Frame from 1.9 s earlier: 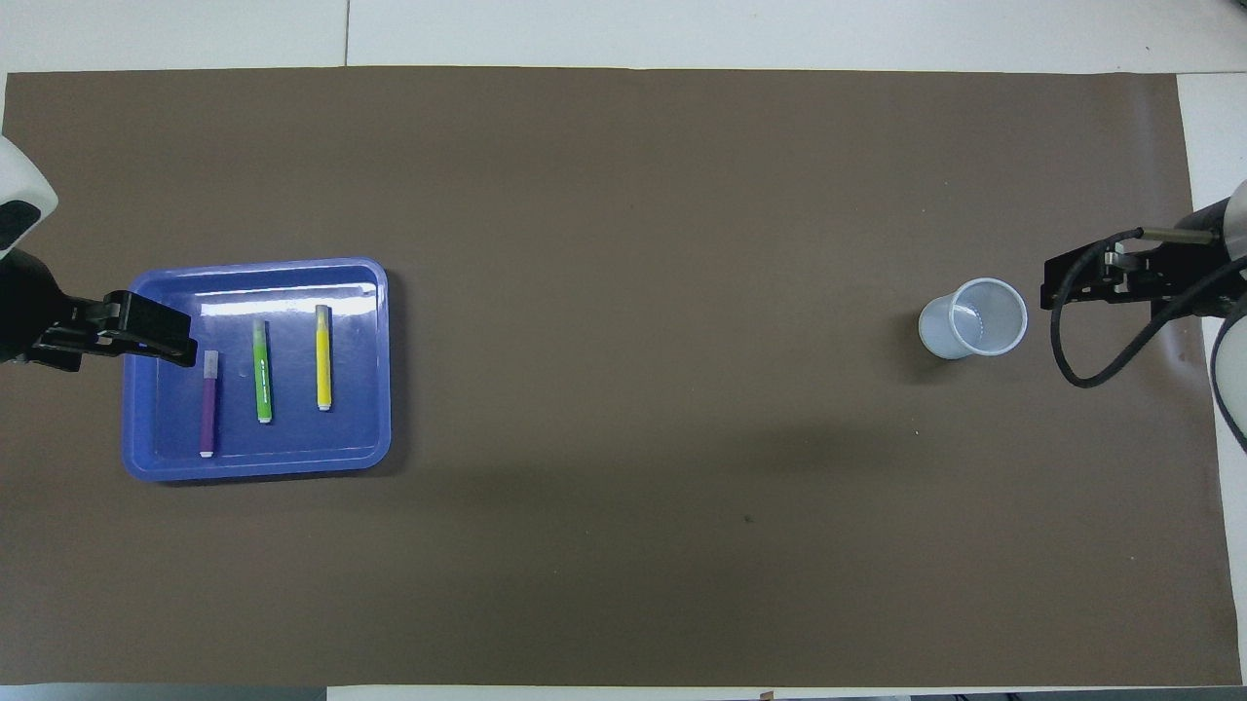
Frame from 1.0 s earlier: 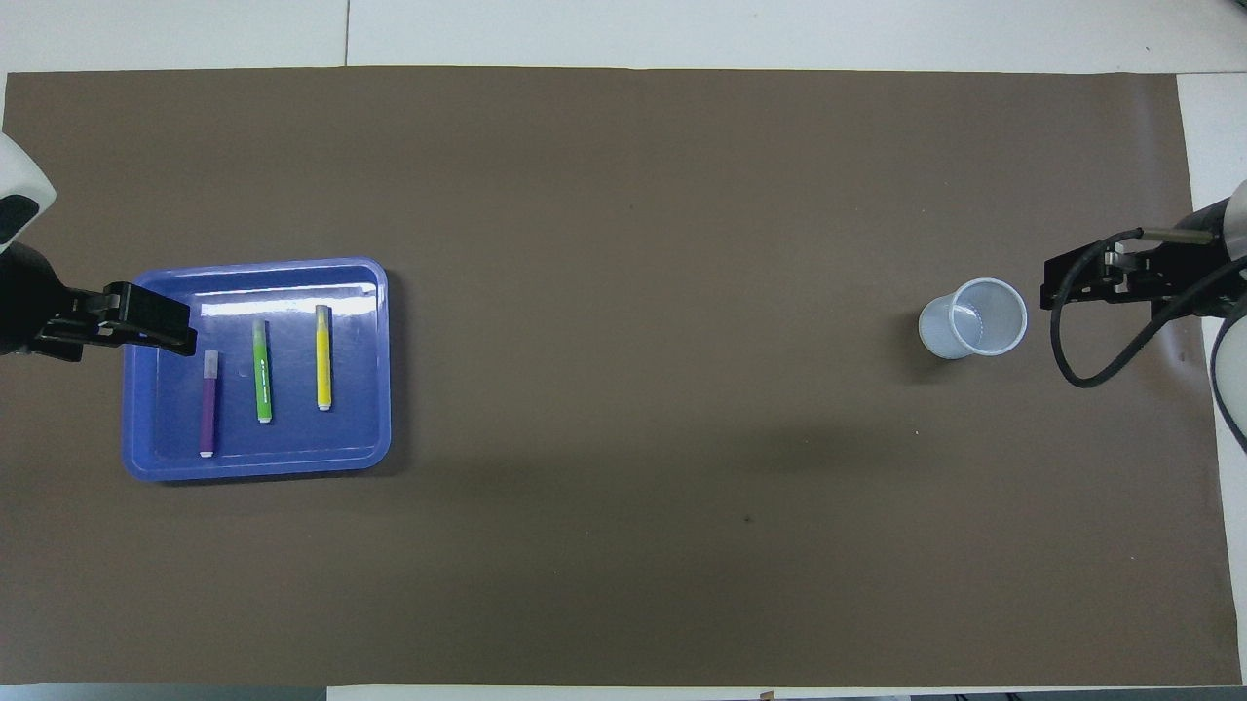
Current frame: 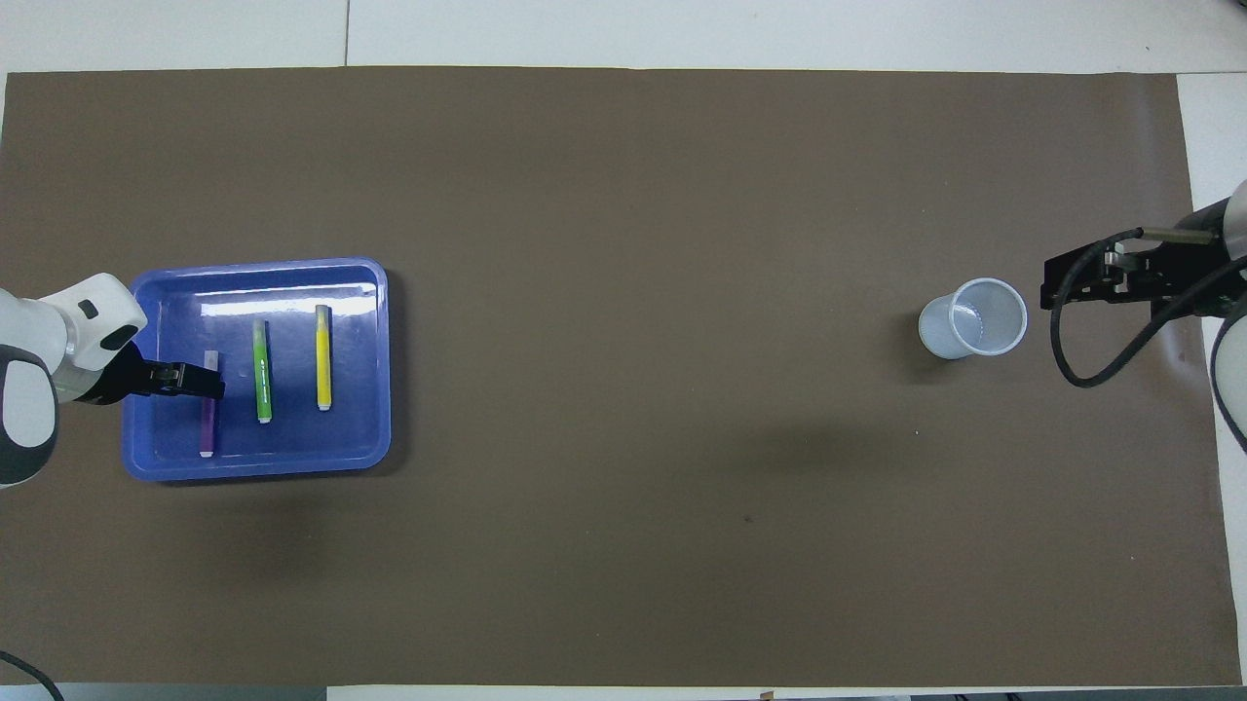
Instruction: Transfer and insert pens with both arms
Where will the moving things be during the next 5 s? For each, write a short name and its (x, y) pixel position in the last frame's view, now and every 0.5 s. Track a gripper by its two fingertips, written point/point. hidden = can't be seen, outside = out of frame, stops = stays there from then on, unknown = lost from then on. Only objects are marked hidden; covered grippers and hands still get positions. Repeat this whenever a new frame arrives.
purple pen: (208, 403) (208, 403) (208, 403) (206, 403) (203, 400) (187, 384) (248, 370) (368, 359) (490, 365) (574, 356) (585, 352)
robot's left gripper: (214, 388)/(146, 386) (226, 391)/(167, 388) (231, 392)/(179, 389) (213, 388)/(193, 387) (210, 386)/(198, 385) (190, 362)/(178, 362) (239, 345)/(226, 351) (376, 340)/(367, 355) (497, 356)/(492, 373) (567, 347)/(567, 363) (583, 340)/(585, 357)
robot's right gripper: (1156, 308)/(1051, 297) (1156, 308)/(1051, 297) (1167, 309)/(1062, 296) (1169, 309)/(1064, 296) (1160, 310)/(1056, 298) (1075, 321)/(971, 314) (966, 348)/(879, 309) (868, 331)/(783, 290) (763, 341)/(669, 315) (702, 354)/(604, 338) (672, 354)/(571, 345)

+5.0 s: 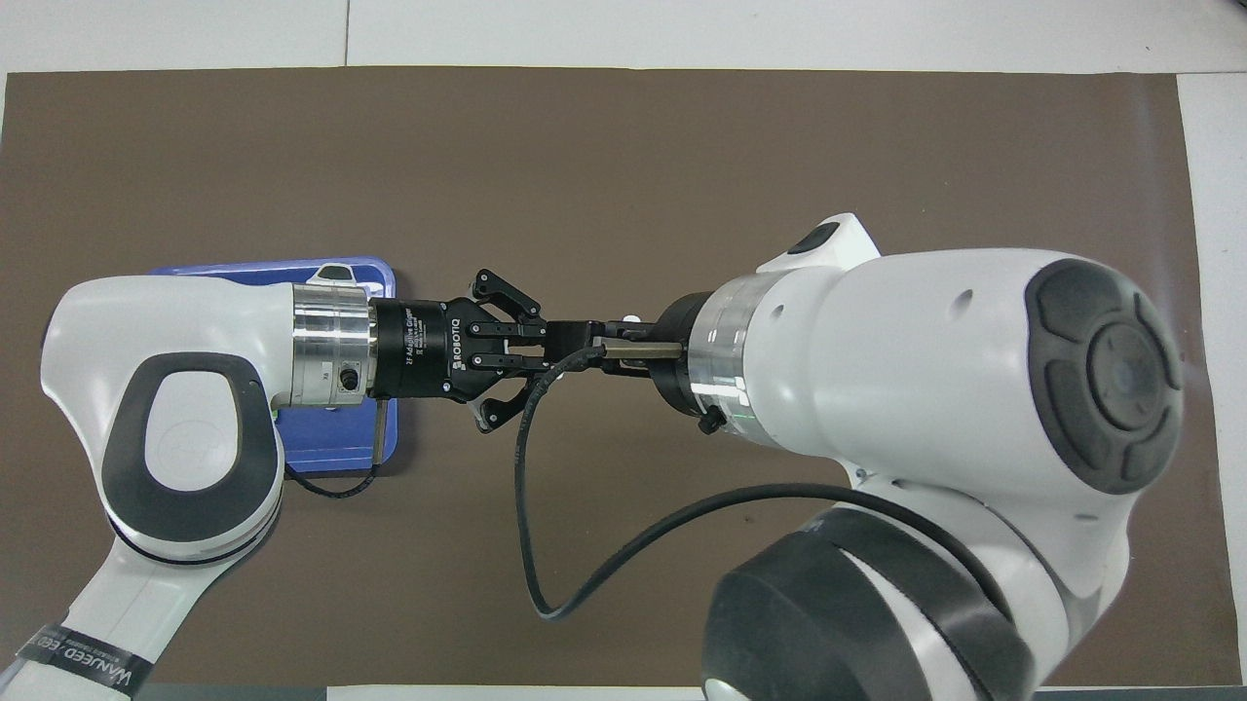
purple pen: (585, 352) (585, 350) (587, 344) (588, 337) (657, 316) (817, 292) (986, 284) (1029, 304) (987, 314) (964, 319) (951, 321)
robot's left gripper: (583, 340)/(585, 357) (583, 337)/(585, 354) (583, 336)/(585, 353) (580, 331)/(583, 348) (562, 292)/(575, 362) (529, 286)/(541, 382) (448, 282)/(452, 373) (363, 309)/(334, 389) (289, 339)/(223, 378) (271, 344)/(197, 341) (294, 353)/(228, 346)
robot's right gripper: (672, 355)/(571, 346) (669, 334)/(571, 322) (646, 326)/(585, 318) (624, 314)/(606, 311) (660, 295)/(642, 293) (843, 267)/(826, 271) (1017, 254)/(1001, 262) (1049, 279)/(1034, 286) (1005, 292)/(991, 299) (974, 301)/(961, 307) (952, 301)/(939, 306)

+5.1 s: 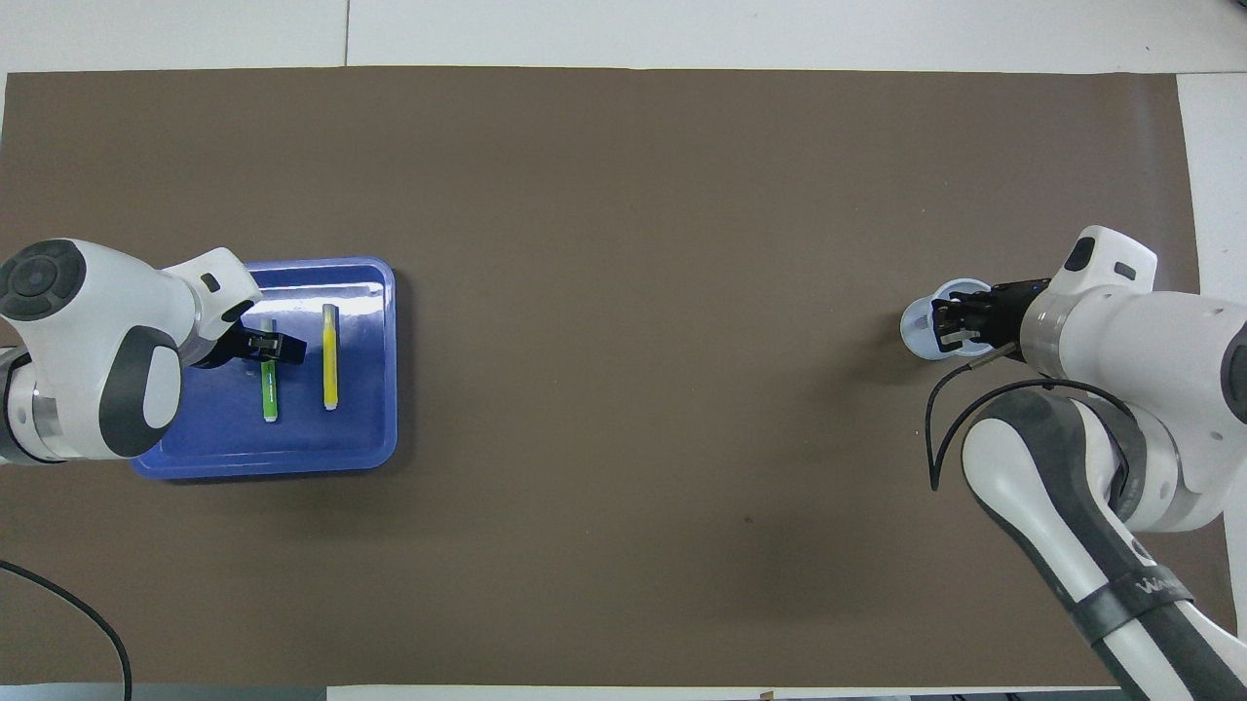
green pen: (269, 370) (269, 370) (257, 372) (252, 371) (246, 360) (345, 332) (428, 320) (490, 330) (552, 340) (590, 343) (588, 339)
robot's left gripper: (294, 354)/(229, 347) (290, 356)/(240, 351) (265, 356)/(253, 355) (258, 358)/(246, 357) (251, 342)/(239, 345) (350, 316)/(342, 329) (459, 319)/(454, 335) (556, 335)/(554, 352) (587, 347)/(588, 364) (585, 336)/(586, 353) (585, 329)/(587, 346)
robot's right gripper: (952, 301)/(939, 306) (966, 294)/(925, 313) (980, 276)/(909, 307) (1056, 284)/(969, 296) (1154, 297)/(1054, 295) (1155, 300)/(1055, 296) (1010, 296)/(917, 282) (823, 297)/(739, 268) (745, 320)/(655, 300) (706, 324)/(613, 309) (694, 329)/(600, 315)

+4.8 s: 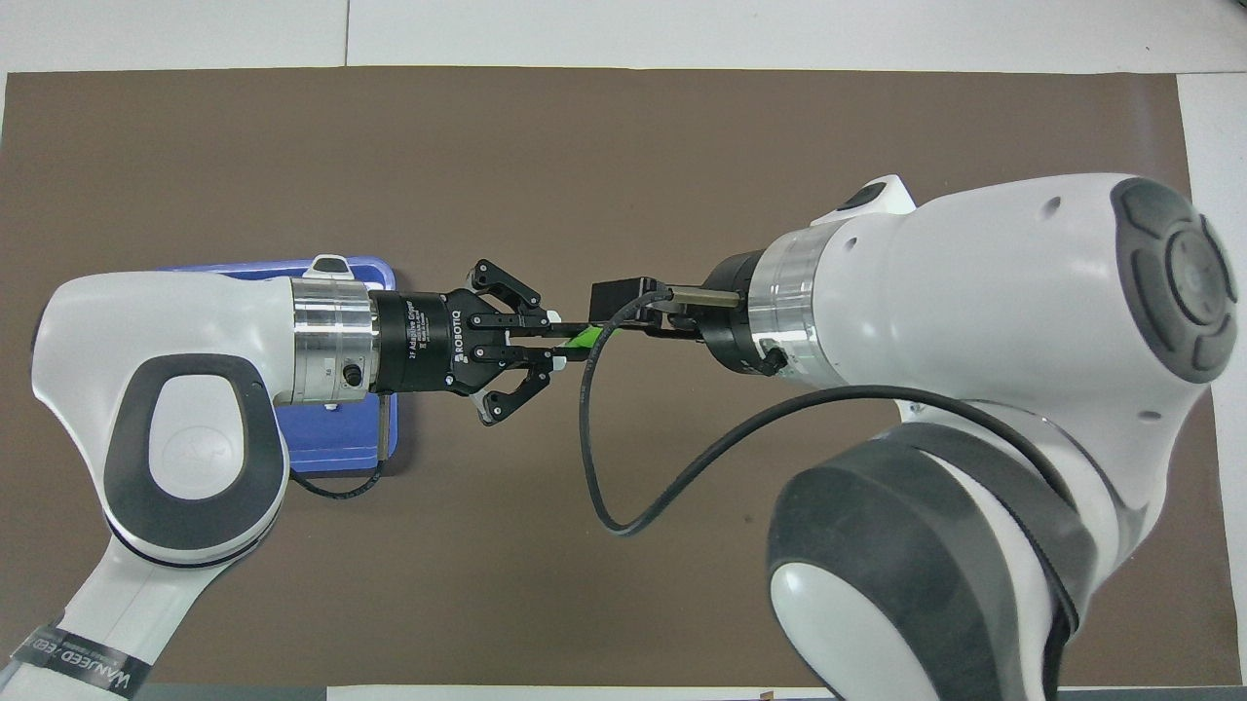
green pen: (588, 339) (589, 339) (595, 336) (611, 331) (703, 315) (909, 286) (1018, 285) (993, 309) (980, 326) (975, 336) (966, 342)
robot's left gripper: (583, 330)/(586, 347) (585, 327)/(588, 344) (587, 328)/(589, 344) (585, 320)/(589, 341) (550, 275)/(568, 371) (478, 287)/(479, 378) (390, 302)/(361, 375) (358, 331)/(295, 358) (346, 349)/(285, 351) (358, 353)/(308, 352) (336, 348)/(324, 348)
robot's right gripper: (699, 329)/(605, 315) (682, 325)/(599, 313) (638, 319)/(614, 316) (634, 316)/(617, 313) (725, 296)/(708, 298) (932, 257)/(915, 264) (1058, 256)/(1042, 265) (1014, 290)/(999, 297) (1010, 310)/(997, 317) (1000, 321)/(987, 327) (989, 328)/(976, 335)

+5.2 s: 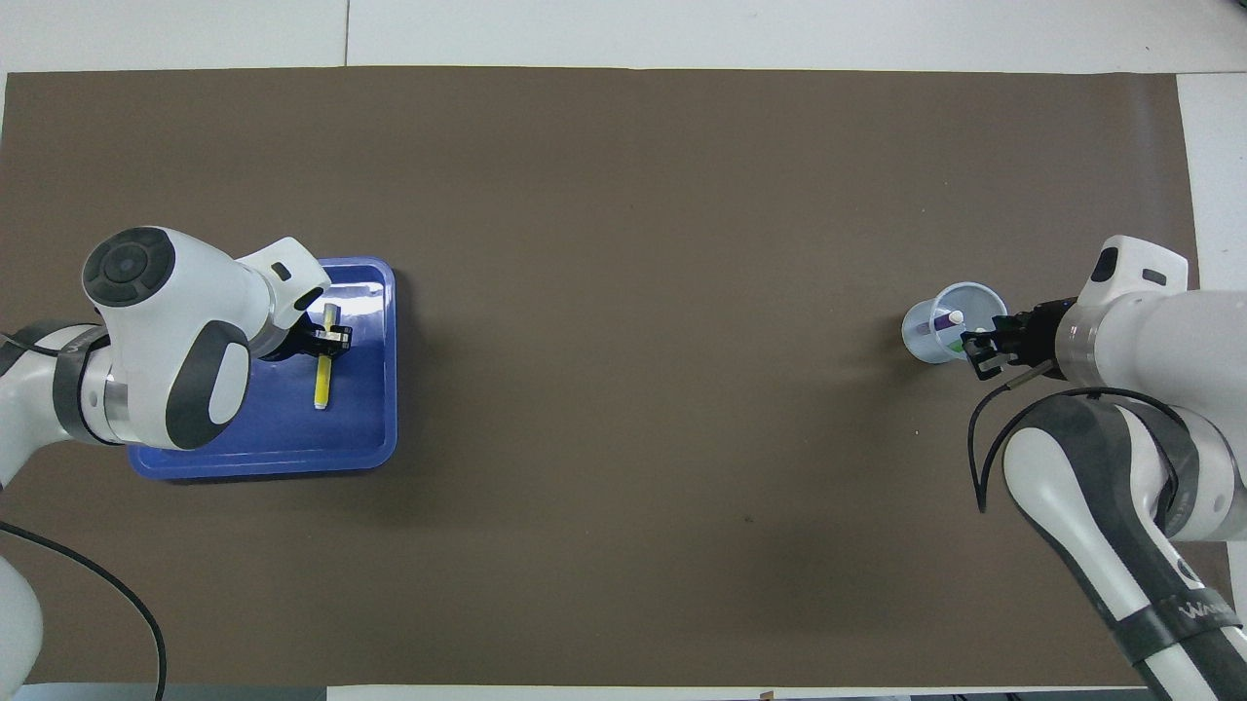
purple pen: (939, 321) (945, 310) (972, 323) (972, 323) hidden hidden hidden hidden hidden hidden hidden
yellow pen: (325, 356) (303, 355) (326, 344) (391, 302) (493, 305) (574, 325) (607, 338) (612, 336) (618, 335) (626, 333) (714, 314)
robot's left gripper: (332, 348)/(320, 347) (310, 346)/(297, 346) (333, 332)/(322, 340) (392, 288)/(387, 303) (503, 288)/(501, 305) (585, 316)/(584, 333) (612, 334)/(613, 351) (612, 329)/(613, 346) (612, 326)/(613, 342) (614, 322)/(616, 342) (590, 276)/(598, 372)
robot's right gripper: (996, 325)/(970, 339) (1037, 291)/(965, 328) (1072, 279)/(991, 306) (1096, 288)/(1000, 292) (879, 305)/(793, 289) (740, 325)/(652, 301) (698, 329)/(610, 309) (693, 333)/(611, 314) (652, 327)/(634, 323) (656, 324)/(640, 321) (728, 304)/(711, 303)

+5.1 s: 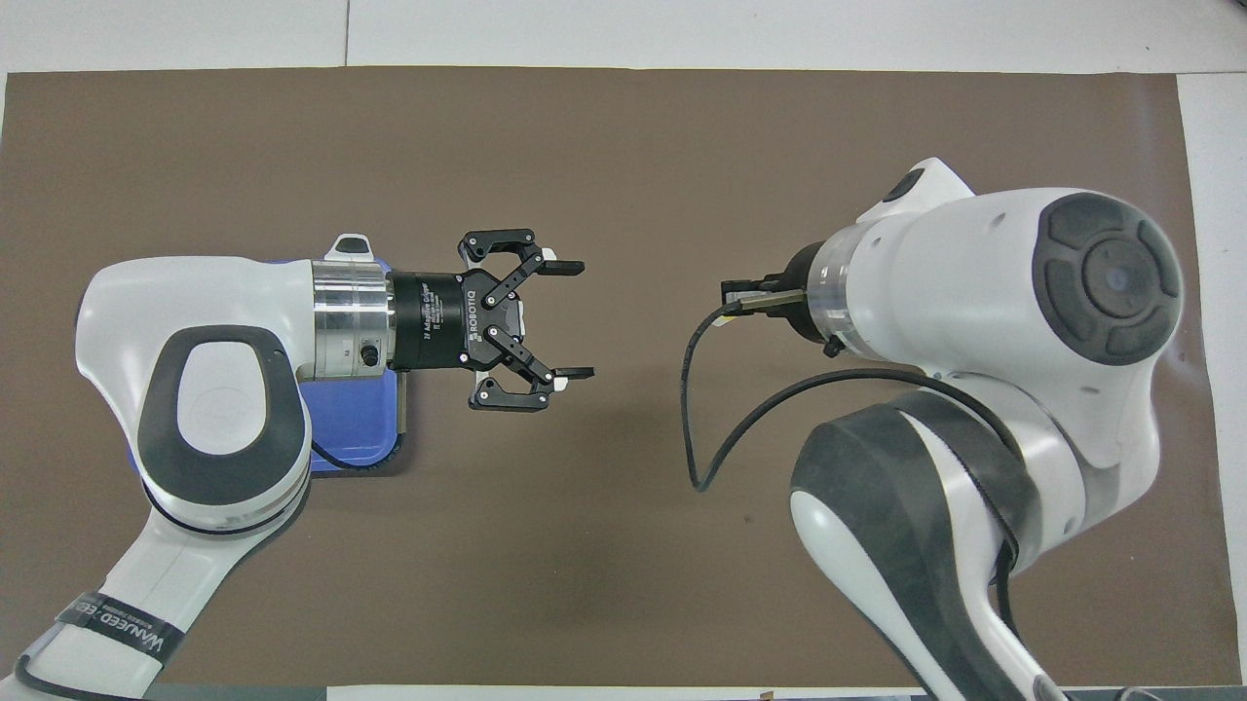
yellow pen: (746, 308) (925, 284) (980, 314) (975, 325) (954, 324) stops
robot's left gripper: (578, 268)/(588, 364) (494, 268)/(481, 359) (369, 297)/(295, 351) (231, 317)/(126, 332) (212, 328)/(107, 328) (208, 319)/(103, 321) stops
robot's right gripper: (770, 295)/(754, 296) (955, 266)/(939, 271) (1016, 294)/(1000, 299) (1015, 311)/(1000, 315) (1045, 290)/(977, 312) (1105, 259)/(1012, 282) (1145, 266)/(1042, 270) (1139, 281)/(1040, 274) (1146, 287)/(1042, 285) stops

